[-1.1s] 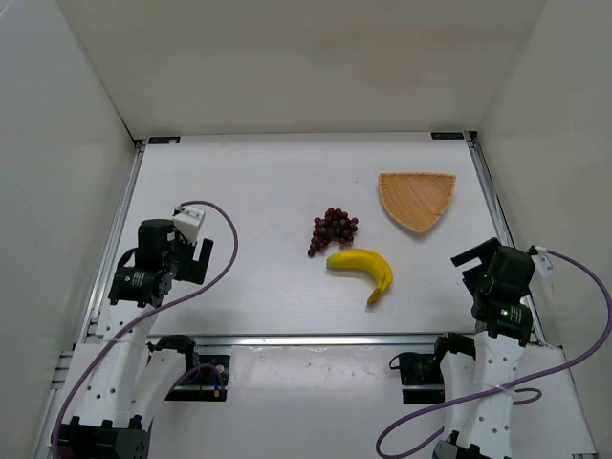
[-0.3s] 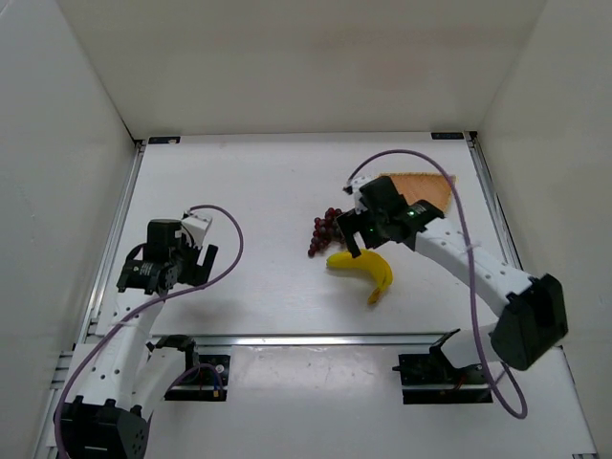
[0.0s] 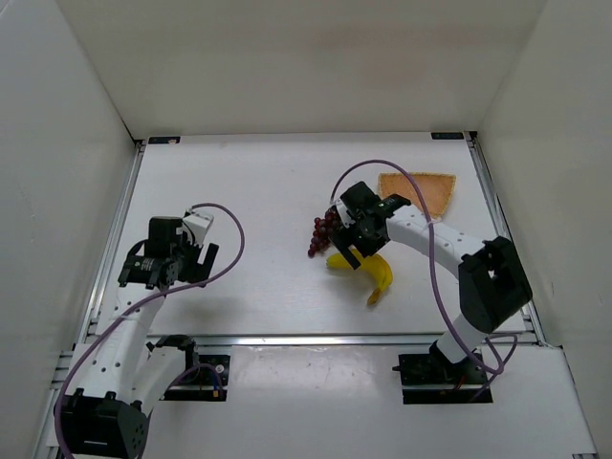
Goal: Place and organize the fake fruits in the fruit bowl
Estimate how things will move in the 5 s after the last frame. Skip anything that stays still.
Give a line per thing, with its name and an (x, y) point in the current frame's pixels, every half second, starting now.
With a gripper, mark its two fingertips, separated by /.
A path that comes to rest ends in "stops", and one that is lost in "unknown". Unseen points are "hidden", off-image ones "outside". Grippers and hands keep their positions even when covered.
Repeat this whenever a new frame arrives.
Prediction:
yellow banana bunch: (368, 268) (365, 265) (392, 207) (417, 175) (426, 193) (423, 196) (415, 196) (415, 196) (415, 196) (415, 200) (419, 200)
dark red grape bunch: (333, 229) (333, 229) (333, 229) (333, 229) (333, 229) (333, 229) (331, 229) (347, 204) (387, 158) (414, 186) (421, 187)
robot's left gripper: (172, 261)/(204, 273) (174, 256)/(205, 268) (176, 255)/(206, 268) (196, 234)/(223, 252) (240, 215)/(262, 237) (298, 211)/(315, 234) (315, 223)/(330, 245) (320, 212)/(329, 225) (370, 142)/(381, 156) (404, 172)/(413, 186) (408, 154)/(421, 181)
robot's right gripper: (354, 265)/(378, 245) (362, 259)/(371, 251) (394, 204)/(409, 200) (422, 173)/(436, 175) (432, 182)/(448, 184) (428, 184)/(459, 190) (442, 176)/(476, 184) (444, 179)/(479, 189) (448, 187)/(481, 202) (481, 189)/(512, 211) (481, 192)/(513, 213)

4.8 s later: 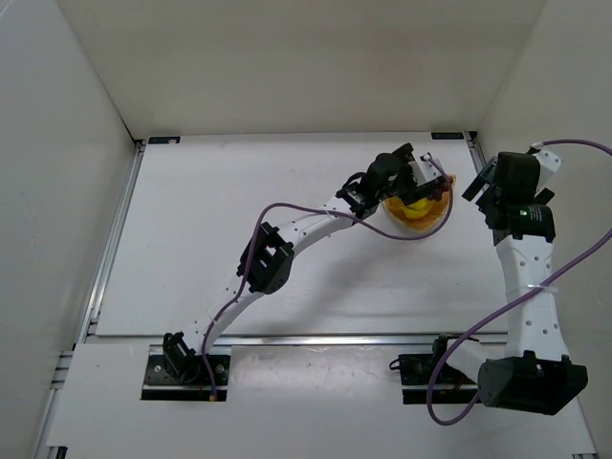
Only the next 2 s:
robot's left gripper: (409, 157)/(423, 185) (397, 161)/(410, 188) (319, 143)/(339, 172) (174, 217)/(208, 234) (165, 247)/(200, 260)
robot's right gripper: (480, 193)/(512, 214) (481, 191)/(514, 213) (469, 202)/(501, 223) (472, 235)/(500, 264) (471, 242)/(496, 272)

